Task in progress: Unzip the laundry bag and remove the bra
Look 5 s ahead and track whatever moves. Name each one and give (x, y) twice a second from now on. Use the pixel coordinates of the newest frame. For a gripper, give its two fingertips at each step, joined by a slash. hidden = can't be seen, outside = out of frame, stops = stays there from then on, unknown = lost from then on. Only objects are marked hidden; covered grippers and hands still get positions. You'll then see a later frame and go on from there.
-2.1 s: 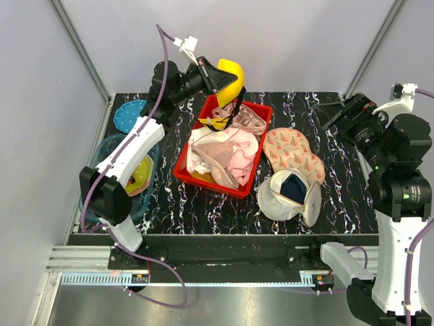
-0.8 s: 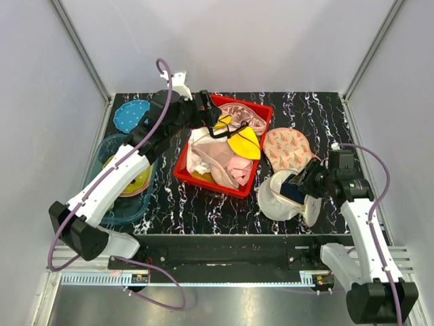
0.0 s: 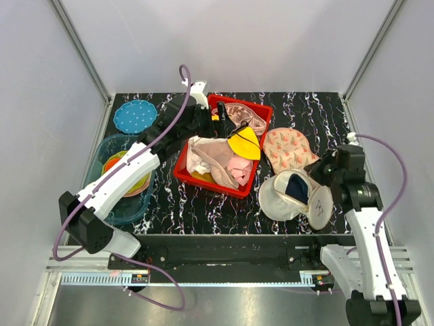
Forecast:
white mesh laundry bag: (294, 198) (290, 197) (292, 198) (294, 192) (296, 186) (298, 182) (295, 191) (297, 191) (300, 205) (305, 201) (307, 202)
dark blue lace bra: (296, 189) (294, 188) (295, 189) (295, 187) (295, 185) (295, 184) (290, 191) (294, 192) (293, 187) (296, 176) (304, 158)
robot's left gripper: (214, 125)/(235, 126) (221, 128)/(242, 130) (222, 129)/(242, 131) (223, 130)/(243, 132) (224, 131)/(245, 133) (250, 147)/(266, 155) (271, 165)/(282, 180) (290, 176)/(291, 176) (293, 164)/(293, 164) (294, 169)/(294, 169) (292, 172)/(292, 172)
robot's right gripper: (306, 168)/(306, 168) (301, 177)/(306, 181) (296, 181)/(304, 186) (298, 185)/(299, 186) (307, 168)/(307, 168) (302, 177)/(302, 177) (301, 176)/(301, 176) (300, 178)/(300, 178) (300, 188)/(300, 188) (303, 176)/(303, 176) (308, 151)/(308, 151)

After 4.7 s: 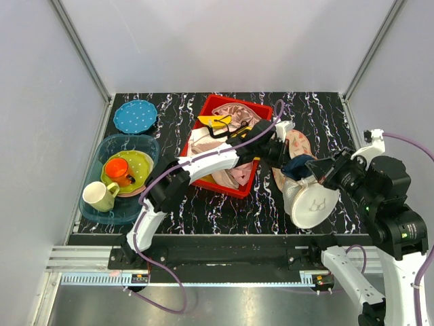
white mesh laundry bag: (309, 197) (307, 206) (305, 212) stops
dark blue lace bra: (299, 168) (308, 149) (313, 137) (313, 139) (307, 133) (277, 118) (237, 119) (238, 121) stops
robot's left gripper: (294, 169)/(294, 169) (287, 177)/(287, 177) (286, 179)/(286, 179) (274, 164)/(289, 168) (251, 135)/(267, 137) (205, 125)/(223, 124) (181, 129)/(200, 127) (181, 133)/(201, 130) (190, 135)/(208, 133) (247, 182)/(262, 193) (278, 193)/(293, 205)
robot's right gripper: (308, 161)/(308, 161) (311, 139)/(311, 139) (330, 109)/(330, 109) (333, 96)/(333, 96) (319, 91)/(319, 91) (278, 82)/(278, 82) (234, 95)/(234, 95) (223, 109)/(237, 116) (236, 92)/(252, 97) (299, 151)/(319, 161) (316, 158)/(336, 174)

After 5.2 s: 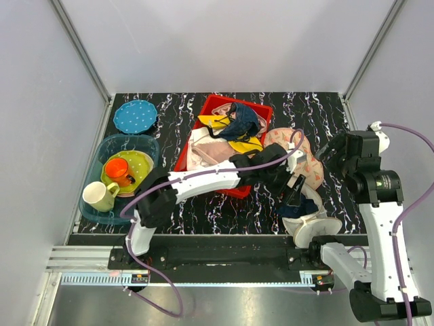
white mesh laundry bag: (306, 213) (300, 212) (294, 211) (288, 210) (288, 210) (288, 210) (288, 210) (288, 210) (306, 194) (334, 173) (341, 188)
plain navy bra: (297, 204) (291, 190) (284, 174) (277, 158) (247, 143) (228, 137) (225, 138) stops
robot's left gripper: (284, 193)/(299, 205) (295, 207)/(297, 208) (293, 183)/(293, 183) (285, 125)/(285, 125) (240, 86)/(240, 86) (221, 124)/(221, 124) (199, 105)/(219, 103) (231, 140)/(249, 145) (223, 144)/(241, 149) (212, 137)/(232, 142) (212, 135)/(233, 141)
robot's right gripper: (320, 153)/(340, 170) (321, 150)/(341, 167) (324, 150)/(344, 168) (327, 149)/(347, 167) (322, 151)/(342, 169) (318, 156)/(337, 173) (315, 157)/(334, 174) (300, 176)/(318, 193) (309, 187)/(309, 187) (344, 156)/(361, 172) (342, 142)/(363, 161)

